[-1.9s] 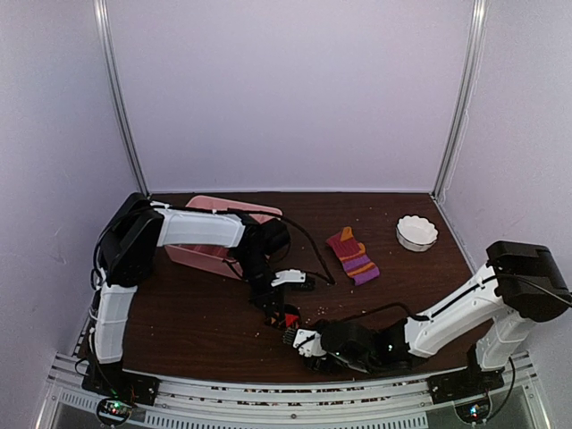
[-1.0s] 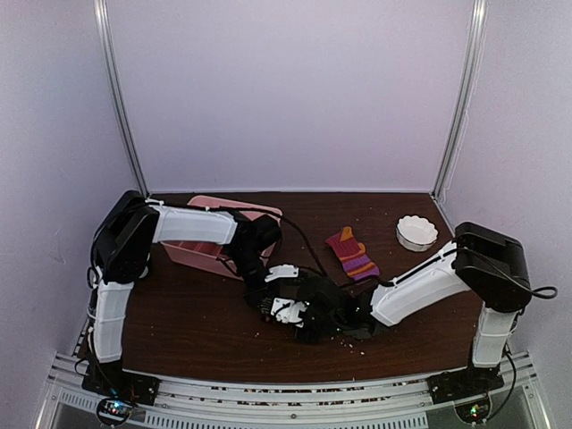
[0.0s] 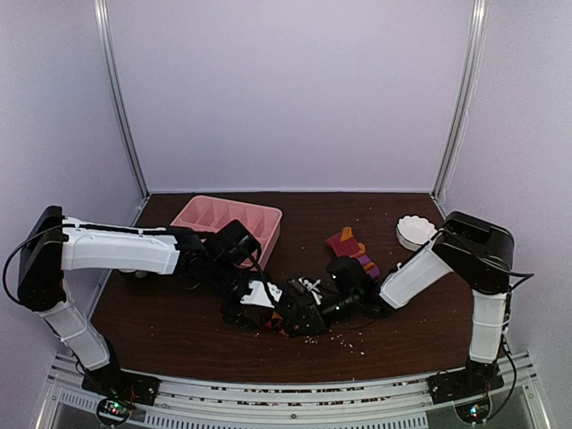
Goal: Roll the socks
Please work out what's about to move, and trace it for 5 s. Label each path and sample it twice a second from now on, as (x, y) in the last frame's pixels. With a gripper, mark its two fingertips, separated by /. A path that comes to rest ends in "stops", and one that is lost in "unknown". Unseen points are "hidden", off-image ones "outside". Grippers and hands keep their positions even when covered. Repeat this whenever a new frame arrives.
black red orange argyle sock: (273, 321) (276, 326) (272, 319) (265, 311) (254, 303) (253, 300) (255, 299) (254, 297) (253, 290) (253, 280) (252, 274)
robot's left gripper: (273, 298)/(260, 328) (279, 302)/(266, 329) (278, 306)/(269, 329) (269, 297)/(266, 306) (270, 291)/(260, 315) (267, 273)/(254, 293) (264, 280)/(257, 292) (265, 280)/(258, 291) (260, 267)/(254, 274) (256, 254)/(250, 261) (255, 257)/(252, 259)
robot's right gripper: (286, 331)/(287, 330) (286, 332)/(288, 333) (277, 317)/(279, 318) (276, 308)/(277, 309) (271, 302)/(272, 303) (268, 300)/(269, 299) (270, 296)/(271, 294) (268, 292)/(270, 291) (267, 279)/(269, 277) (268, 268)/(269, 266) (265, 266)/(267, 264)

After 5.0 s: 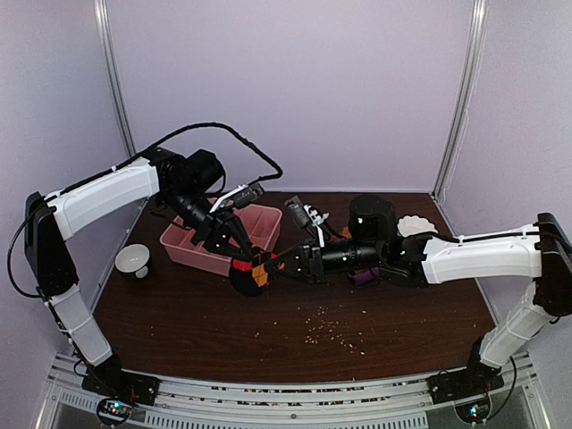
black red orange argyle sock: (252, 273) (252, 276) (251, 277) (251, 279) (250, 281) (250, 280) (250, 277) (242, 266) (244, 255) (247, 243) (247, 245)
robot's left gripper: (255, 257)/(252, 259) (254, 258)/(252, 260) (250, 262)/(248, 263) (253, 266)/(251, 266) (253, 264)/(252, 264) (253, 265)/(252, 265) (256, 249)/(244, 257) (251, 198)/(238, 226) (258, 232)/(239, 261) (255, 233)/(238, 263) (231, 199)/(216, 236)
robot's right gripper: (265, 266)/(267, 264) (285, 252)/(306, 225) (329, 268)/(355, 223) (292, 292)/(287, 251) (278, 288)/(263, 264) (273, 275)/(264, 262) (268, 269)/(267, 266) (262, 271)/(263, 266) (264, 263)/(266, 258) (260, 257)/(262, 253) (276, 247)/(278, 243)

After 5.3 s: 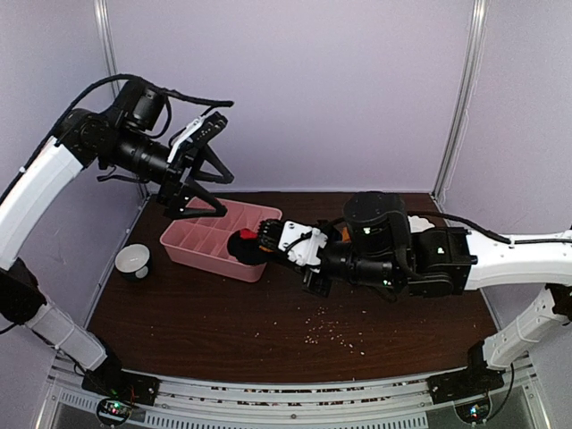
black red orange argyle sock: (248, 247) (240, 246) (238, 243) (238, 241) (238, 238) (236, 234) (233, 229) (227, 223) (211, 208) (195, 194) (195, 207)
robot's left gripper: (232, 180)/(225, 212) (251, 233)/(241, 256) (244, 238)/(235, 258) (240, 245)/(238, 248) (240, 241)/(239, 245) (238, 242)/(236, 245) (233, 221)/(222, 235) (229, 218)/(216, 224) (222, 215)/(222, 215) (192, 191)/(194, 192) (191, 203)/(193, 204)
robot's right gripper: (271, 255)/(273, 250) (254, 249)/(256, 245) (249, 253)/(251, 248) (247, 257)/(252, 245) (247, 264)/(255, 244) (245, 246)/(246, 245) (245, 236)/(246, 234) (237, 231)/(239, 229) (236, 229)/(246, 222) (269, 241)/(279, 235) (283, 246)/(294, 239)

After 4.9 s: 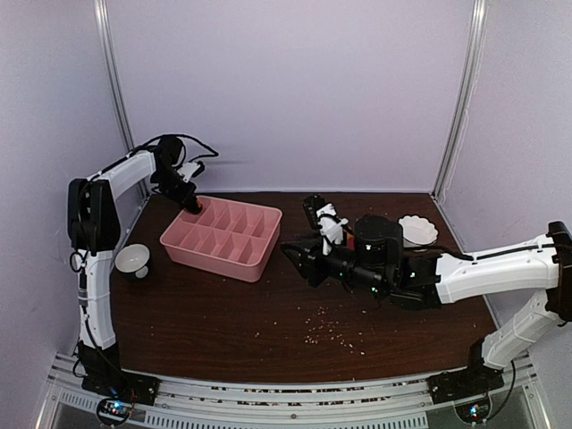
maroon purple orange striped sock: (353, 256) (353, 256) (353, 256) (353, 256) (351, 255) (345, 248) (321, 250) (324, 218) (351, 239) (344, 290) (338, 290)
robot's left gripper: (190, 202)/(192, 203) (190, 203)/(204, 212) (165, 177)/(187, 192) (146, 224)/(161, 247) (144, 243)/(155, 267) (142, 247)/(153, 271) (146, 251)/(156, 274) (147, 251)/(156, 274) (154, 242)/(162, 263) (159, 247)/(165, 267) (171, 253)/(175, 276)
robot's right gripper: (282, 246)/(293, 239) (290, 244)/(304, 236) (315, 227)/(351, 217) (347, 271)/(376, 263) (356, 274)/(356, 274) (351, 219)/(351, 219) (329, 221)/(329, 221) (329, 182)/(330, 182) (376, 273)/(376, 273) (315, 301)/(321, 302) (310, 268)/(340, 274)

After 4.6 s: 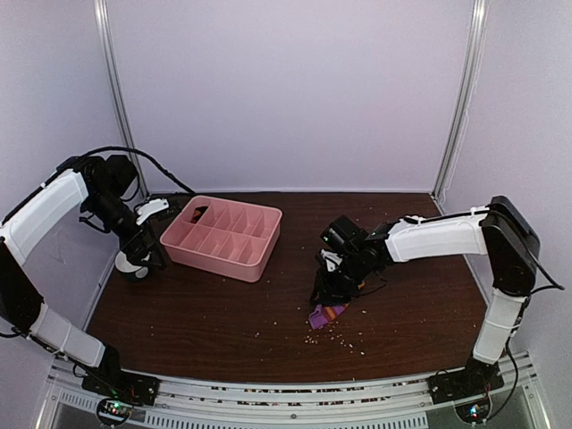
maroon purple orange striped sock: (340, 293) (338, 289) (337, 285) (324, 281) (313, 276) (313, 276) (312, 277) (310, 279) (311, 281) stops
robot's left gripper: (159, 247)/(166, 267) (173, 254)/(176, 277) (176, 254)/(178, 279) (170, 255)/(172, 282) (165, 246)/(172, 273) (218, 267)/(211, 299) (272, 296)/(257, 320) (296, 315)/(282, 332) (294, 316)/(286, 326) (291, 321)/(291, 322) (288, 318)/(287, 319)
robot's right gripper: (311, 303)/(320, 304) (313, 264)/(343, 270) (331, 270)/(358, 272) (313, 261)/(334, 263) (325, 252)/(357, 250) (326, 285)/(351, 275) (314, 302)/(314, 302) (307, 312)/(307, 312) (308, 314)/(308, 314) (319, 306)/(326, 306) (357, 264)/(386, 261)

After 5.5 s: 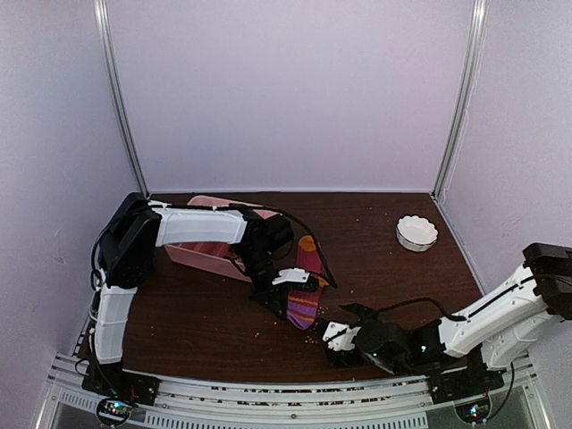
robot's left gripper: (285, 316)/(284, 317) (284, 320)/(283, 321) (283, 319)/(282, 321) (287, 312)/(281, 325) (276, 295)/(270, 317) (263, 279)/(259, 310) (249, 256)/(251, 288) (286, 321)/(277, 340) (294, 321)/(289, 336) (292, 326)/(291, 328) (289, 325)/(289, 326)
robot's right gripper: (324, 343)/(340, 308) (299, 334)/(304, 312) (303, 337)/(307, 318) (296, 319)/(296, 319) (303, 341)/(304, 340) (301, 338)/(301, 338) stops

